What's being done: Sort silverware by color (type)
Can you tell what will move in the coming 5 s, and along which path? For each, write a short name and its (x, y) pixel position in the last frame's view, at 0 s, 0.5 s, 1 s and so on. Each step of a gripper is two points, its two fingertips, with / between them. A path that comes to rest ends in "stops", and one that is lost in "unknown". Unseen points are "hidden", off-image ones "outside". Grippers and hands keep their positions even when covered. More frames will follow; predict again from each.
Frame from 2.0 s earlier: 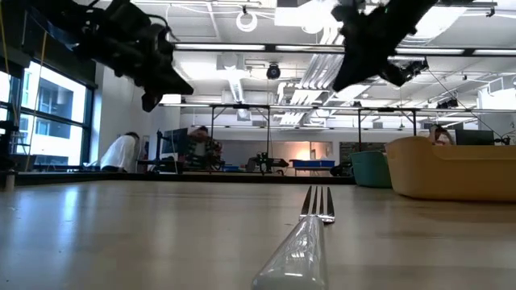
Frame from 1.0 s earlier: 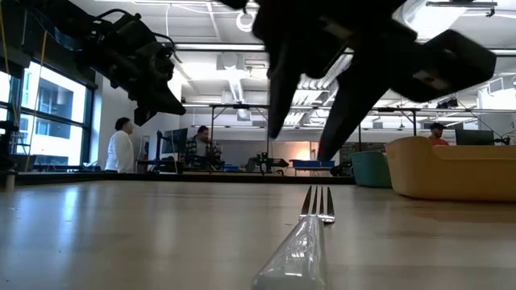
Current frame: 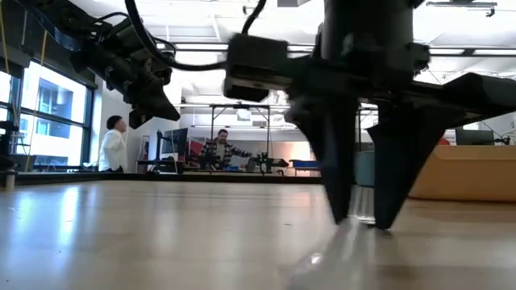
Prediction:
fork with white handle: (345, 241) (436, 231) (444, 230) (446, 230) (452, 155) (458, 79) (464, 4) hidden hidden hidden hidden
robot's right gripper: (343, 226)/(380, 229) (364, 200)/(383, 202) (386, 216)/(402, 216) (386, 234)/(403, 234) (395, 245)/(405, 245) (414, 176)/(414, 176) (498, 3)/(498, 3) outside outside outside outside

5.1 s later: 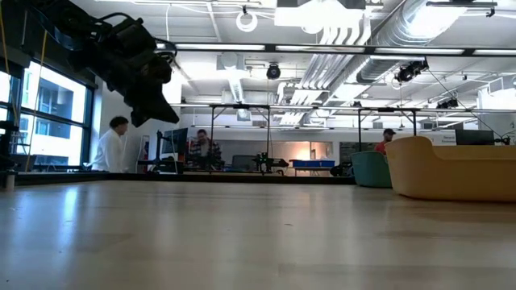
robot's left gripper: (177, 122)/(177, 122) (197, 85)/(197, 85) (177, 50)/(177, 50) (149, 54)/(149, 53) (135, 61)/(135, 61) (140, 82)/(140, 82) (138, 94)/(138, 94) (143, 87)/(143, 87) stops
robot's right gripper: outside outside (357, 46)/(357, 46) (394, 56)/(394, 56) (393, 69)/(393, 69) (393, 75)/(393, 75) (393, 87)/(393, 87) stops

